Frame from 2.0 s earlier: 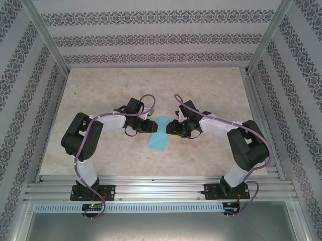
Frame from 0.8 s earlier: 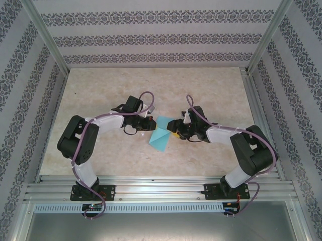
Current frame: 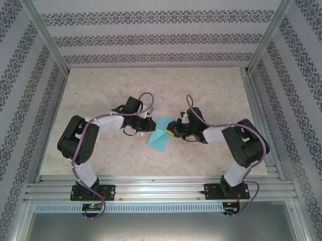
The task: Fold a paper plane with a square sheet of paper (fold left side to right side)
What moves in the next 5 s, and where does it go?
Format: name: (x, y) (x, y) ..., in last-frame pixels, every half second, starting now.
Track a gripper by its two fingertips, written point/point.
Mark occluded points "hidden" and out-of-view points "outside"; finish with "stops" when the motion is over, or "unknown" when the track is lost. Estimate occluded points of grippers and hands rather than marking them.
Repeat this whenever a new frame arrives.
light blue paper sheet: (162, 134) (162, 129) (158, 104) (156, 104) (154, 104) (151, 104) (155, 120) (155, 130) stops
robot's left gripper: (156, 129)/(156, 129) (134, 118)/(144, 114) (138, 115)/(140, 107) (146, 113)/(147, 106) (147, 110)/(147, 109) (147, 111)/(147, 111) (148, 126)/(148, 126) (155, 134)/(161, 142) (138, 123)/(152, 125) (136, 129)/(148, 125) (139, 132)/(151, 128)
robot's right gripper: (165, 129)/(166, 130) (166, 122)/(166, 122) (164, 101)/(164, 101) (160, 99)/(160, 99) (160, 99)/(160, 99) (183, 101)/(187, 105) (220, 117)/(230, 121) (221, 123)/(231, 128) (187, 122)/(194, 125) (158, 116)/(165, 118) (160, 120)/(166, 122)

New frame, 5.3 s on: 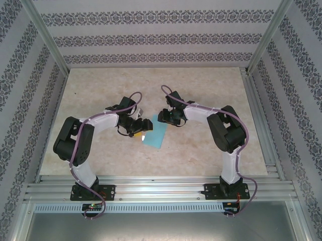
robot's left gripper: (142, 135)/(152, 130) (145, 137)/(153, 134) (148, 136)/(154, 133) (149, 133)/(156, 130) (150, 128)/(157, 126) (152, 128)/(156, 126) (154, 126)/(155, 126) (153, 127)/(154, 127) (150, 129)/(152, 128) stops
robot's right gripper: (160, 121)/(166, 122) (160, 120)/(166, 122) (159, 120)/(166, 122) (159, 120)/(166, 122) (159, 120)/(166, 122) (159, 120)/(166, 122) (160, 119)/(167, 121) (157, 134)/(168, 133) (148, 142)/(158, 138) (141, 147)/(151, 141) (144, 151)/(154, 145)

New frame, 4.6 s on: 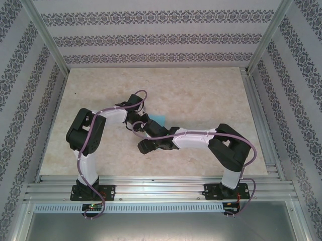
robot's left gripper: (150, 128)/(152, 127) (149, 129)/(150, 128) (149, 128)/(149, 128) (149, 128)/(149, 128) (149, 130)/(149, 129) (141, 121)/(145, 119) (156, 121)/(157, 121) stops
robot's right gripper: (141, 148)/(151, 142) (146, 150)/(156, 143) (147, 147)/(157, 140) (145, 146)/(151, 141) (149, 143)/(149, 143) (152, 145)/(152, 145) (153, 144)/(153, 144) (158, 139)/(158, 139) (159, 136)/(159, 136) stops

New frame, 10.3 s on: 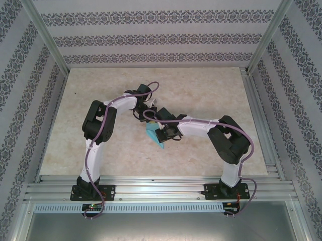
robot's left gripper: (156, 122)/(157, 122) (156, 122)/(158, 122) (148, 117)/(152, 116) (138, 129)/(141, 128) (151, 133)/(152, 132) (153, 135)/(154, 134) stops

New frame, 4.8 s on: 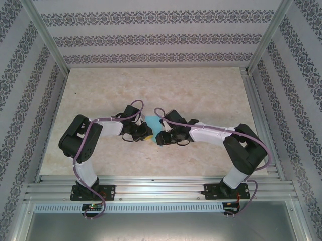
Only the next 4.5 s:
robot's right gripper: (158, 142)/(164, 141) (158, 141)/(162, 140) (153, 143)/(156, 143) (154, 145)/(157, 145) stops

